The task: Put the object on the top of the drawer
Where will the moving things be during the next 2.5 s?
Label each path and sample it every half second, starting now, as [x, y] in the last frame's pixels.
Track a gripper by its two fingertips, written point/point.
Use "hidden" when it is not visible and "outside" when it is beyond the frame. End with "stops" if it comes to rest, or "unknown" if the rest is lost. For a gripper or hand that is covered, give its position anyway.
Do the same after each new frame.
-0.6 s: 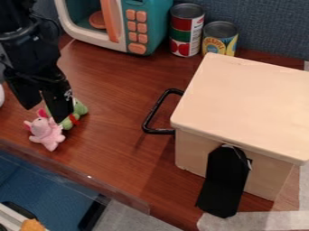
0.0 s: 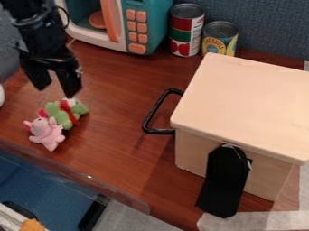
green plush toy with red scarf: [66, 113] [68, 112] [70, 111] [84, 109] [146, 99] [208, 89]
black robot gripper: [42, 88]/[71, 95] [49, 94]/[74, 101] [55, 100]/[77, 106] [72, 102]/[91, 109] [133, 92]/[153, 101] [193, 81]/[215, 93]

